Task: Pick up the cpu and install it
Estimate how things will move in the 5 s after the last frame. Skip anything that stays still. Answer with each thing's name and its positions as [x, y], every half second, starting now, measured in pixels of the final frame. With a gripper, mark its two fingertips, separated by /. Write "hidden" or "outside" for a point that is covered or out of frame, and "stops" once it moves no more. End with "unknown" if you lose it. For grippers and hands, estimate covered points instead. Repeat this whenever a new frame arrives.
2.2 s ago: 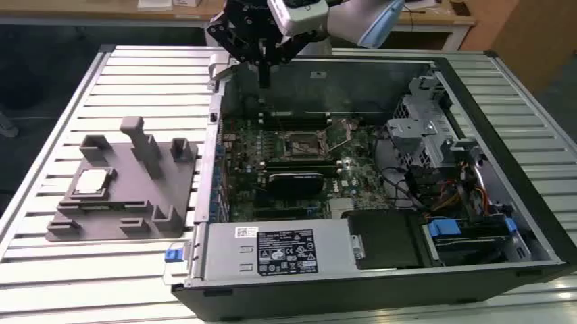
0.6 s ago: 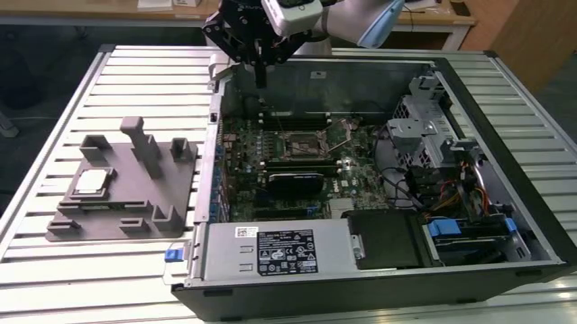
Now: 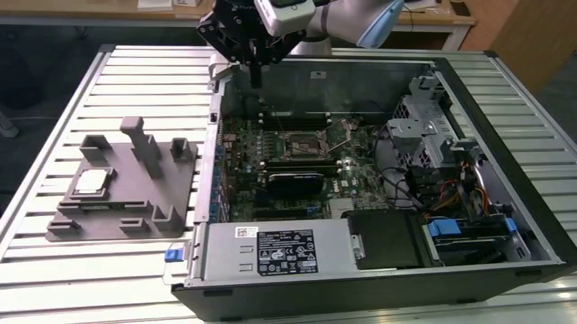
gripper: [259, 92]/[258, 92] [254, 92]/[254, 92] [249, 92]/[248, 92] [244, 92]/[244, 92] [240, 92]/[239, 92] [236, 92]/[236, 92] [232, 92]/[232, 92] [229, 92]/[228, 92] [224, 92]/[224, 92] [220, 92]/[220, 92] [216, 92]/[216, 92]

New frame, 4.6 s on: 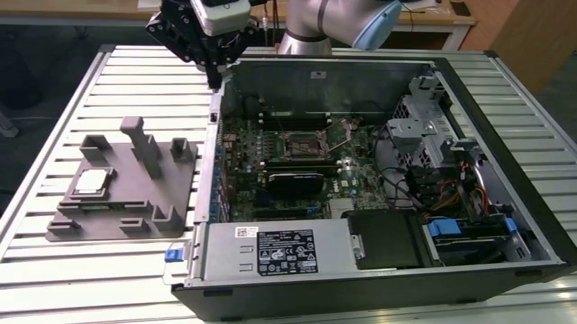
gripper: [219, 92]/[219, 92] [215, 92]/[215, 92] [196, 92]/[196, 92] [192, 92]/[191, 92] [187, 92]/[187, 92] [183, 92]/[183, 92] [178, 92]/[178, 92] [174, 92]/[174, 92] [170, 93]/[169, 93] [166, 93]/[165, 93] [162, 93]/[161, 93]

